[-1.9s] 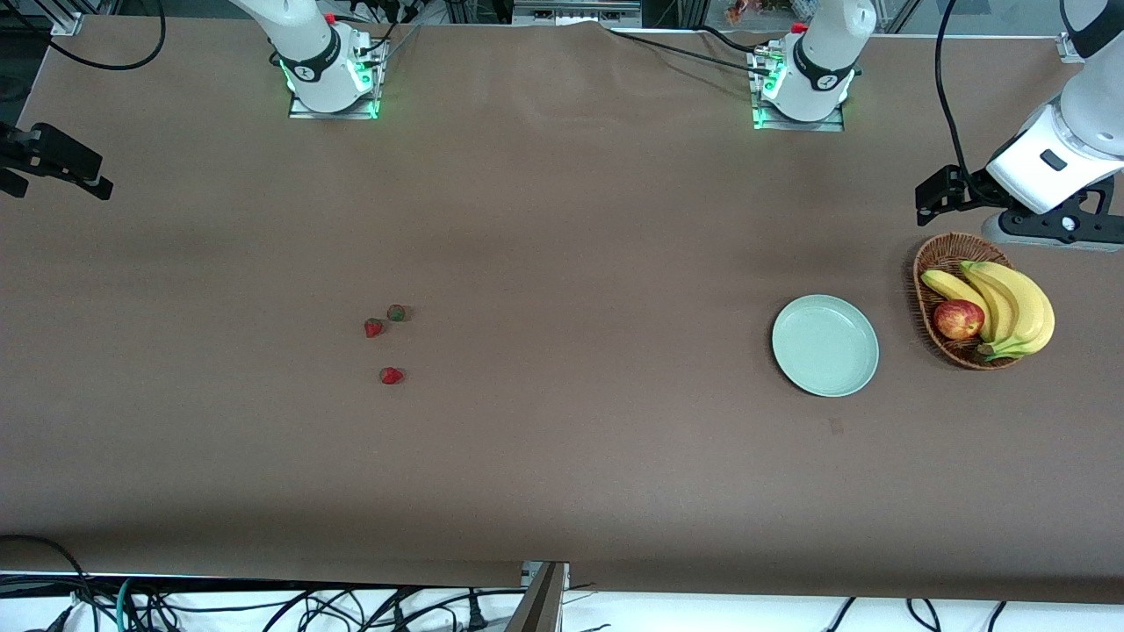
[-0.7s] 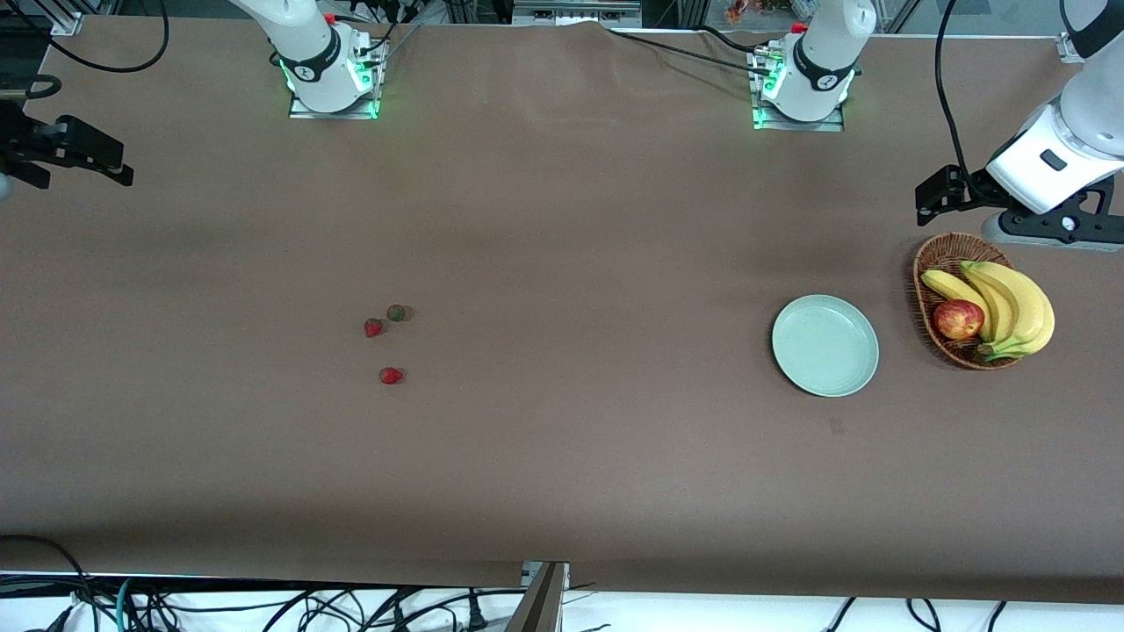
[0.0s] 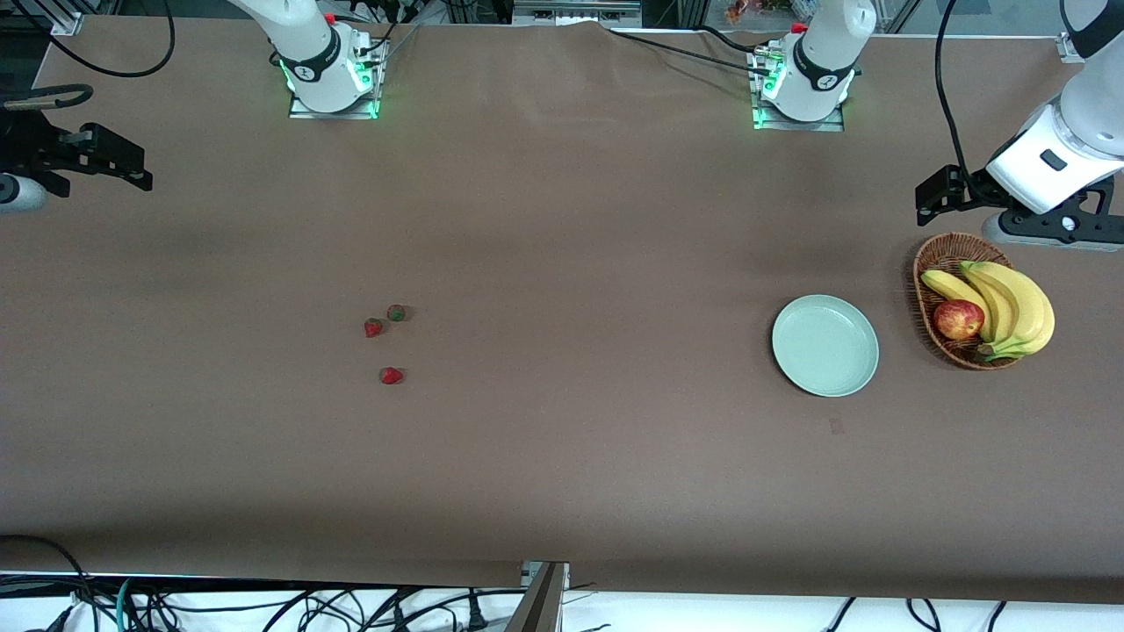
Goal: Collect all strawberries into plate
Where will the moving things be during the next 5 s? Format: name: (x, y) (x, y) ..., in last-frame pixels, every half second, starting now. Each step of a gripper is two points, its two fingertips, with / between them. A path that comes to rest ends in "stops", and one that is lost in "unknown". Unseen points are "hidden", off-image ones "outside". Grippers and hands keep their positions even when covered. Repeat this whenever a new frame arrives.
robot's right gripper: (73, 190)/(148, 185) (88, 200)/(161, 194) (143, 229)/(208, 221) (267, 298)/(320, 294) (319, 319)/(366, 319) (337, 317)/(379, 320) (344, 324)/(381, 327) (350, 329)/(379, 332) (359, 333)/(373, 335) (420, 316)/(435, 319) (572, 289)/(587, 294)

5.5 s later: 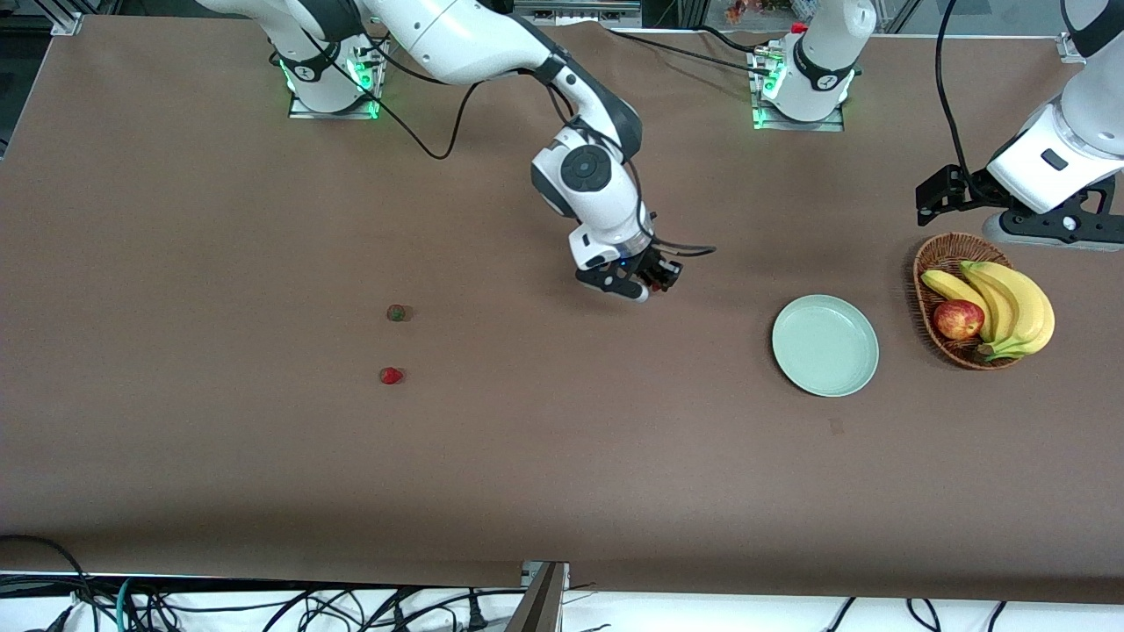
robot's left gripper: (922, 219)/(994, 225) (915, 231)/(987, 238) (907, 233)/(979, 242) (881, 242)/(944, 252) (733, 309)/(785, 316) (649, 313)/(697, 319) (622, 293)/(666, 301) (625, 292)/(655, 297) (664, 303)/(679, 306) (784, 324)/(800, 329) (846, 334)/(860, 342)
robot's right gripper: (649, 286)/(663, 290) (644, 292)/(659, 296) (604, 295)/(646, 307) (509, 316)/(560, 325) (391, 341)/(444, 342) (367, 337)/(414, 338) (369, 315)/(411, 318) (372, 313)/(404, 315) (384, 314)/(399, 315) (436, 308)/(451, 309) (565, 281)/(579, 287)

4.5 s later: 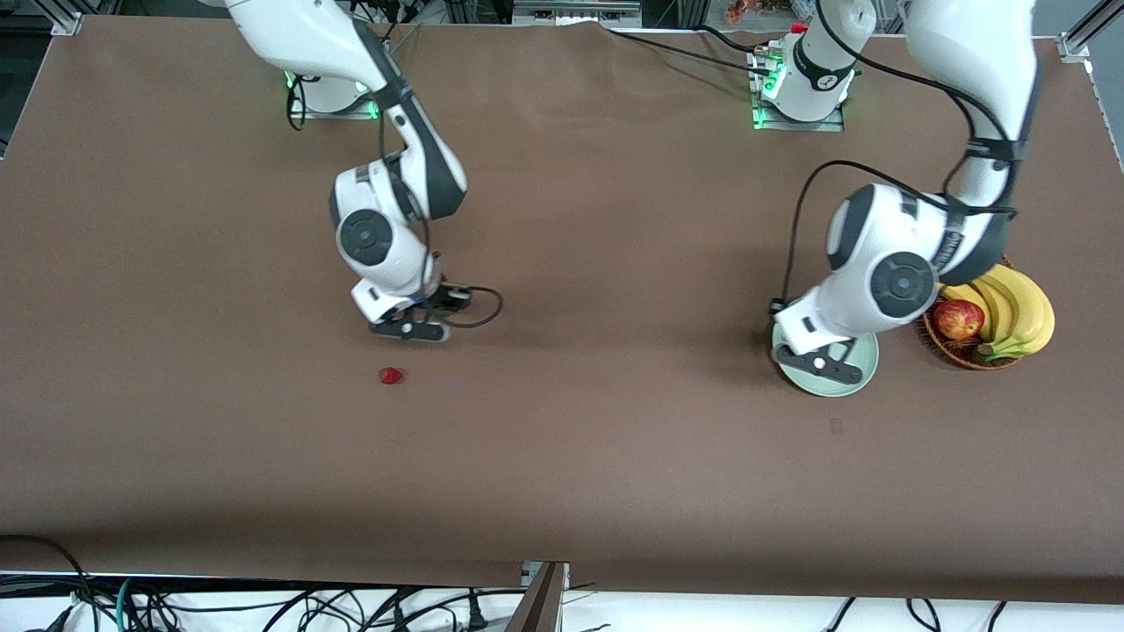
robot's left gripper: (783, 324)/(799, 328) (846, 334)/(860, 343) (824, 320)/(861, 345) (789, 314)/(831, 337) (705, 302)/(751, 305) (634, 294)/(678, 286) (634, 296)/(675, 287) (644, 295)/(664, 291) (661, 300)/(677, 296) (740, 317)/(758, 316) (819, 330)/(836, 339)
robot's right gripper: (435, 308)/(450, 310) (564, 281)/(578, 287) (635, 303)/(649, 311) (607, 301)/(642, 320) (476, 320)/(521, 325) (377, 367)/(422, 361) (366, 374)/(406, 369) (372, 377)/(407, 372) (372, 381)/(406, 375) (363, 384)/(391, 380) (375, 382)/(393, 379)

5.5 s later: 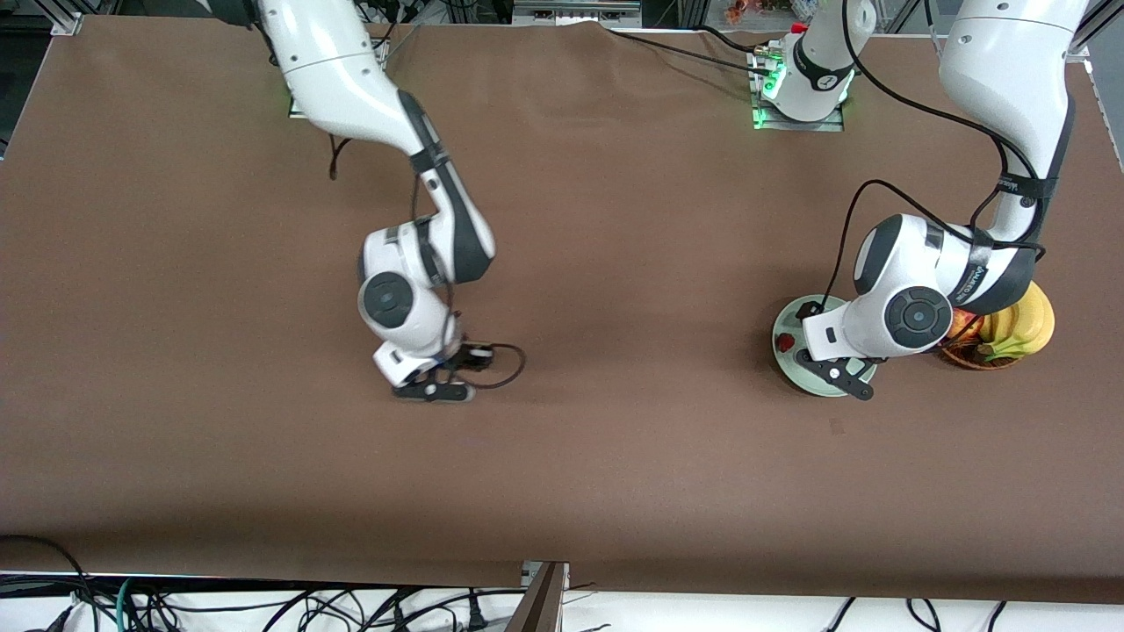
robot's left gripper: (810, 322)/(852, 347) (805, 324)/(849, 350) (768, 316)/(815, 333) (723, 313)/(768, 312) (620, 319)/(661, 303) (595, 312)/(625, 296) (603, 311)/(615, 304) (629, 323)/(642, 317) (741, 332)/(757, 333) (827, 339)/(844, 347) (817, 331)/(862, 355)
robot's right gripper: (459, 366)/(477, 367) (546, 322)/(563, 326) (591, 308)/(614, 315) (515, 319)/(563, 333) (362, 319)/(417, 330) (270, 257)/(330, 266) (200, 199)/(261, 210) (193, 203)/(255, 215) (165, 206)/(225, 221) (141, 200)/(204, 209) (128, 191)/(193, 195)

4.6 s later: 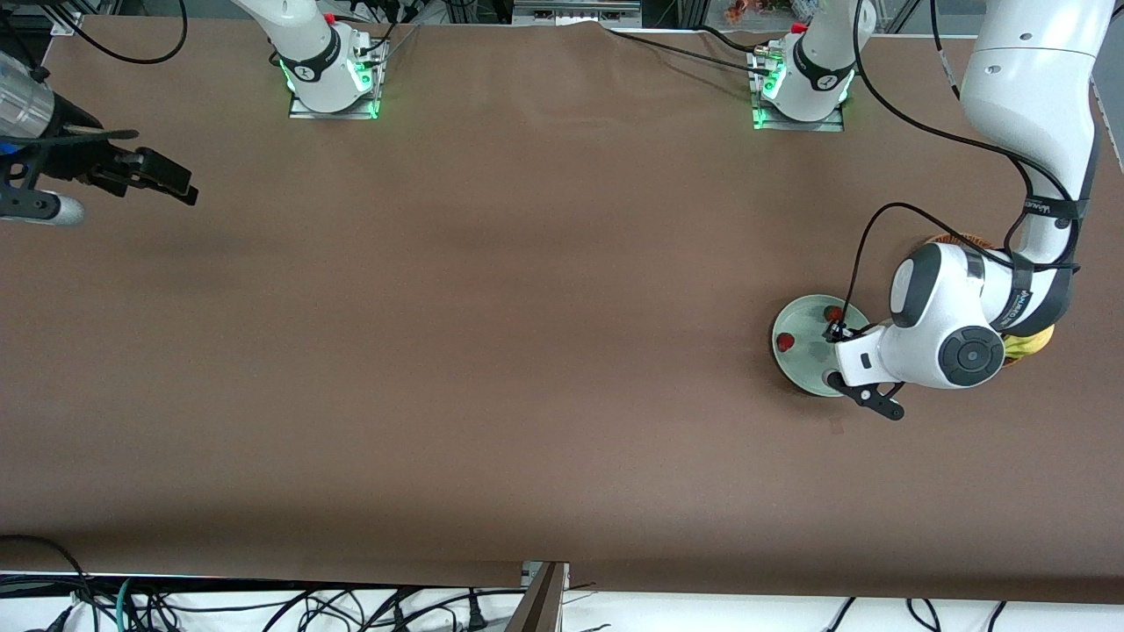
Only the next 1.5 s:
robot's left gripper: (831, 337)/(857, 350) (820, 328)/(868, 349) (866, 284)/(929, 304) (942, 225)/(1019, 238)

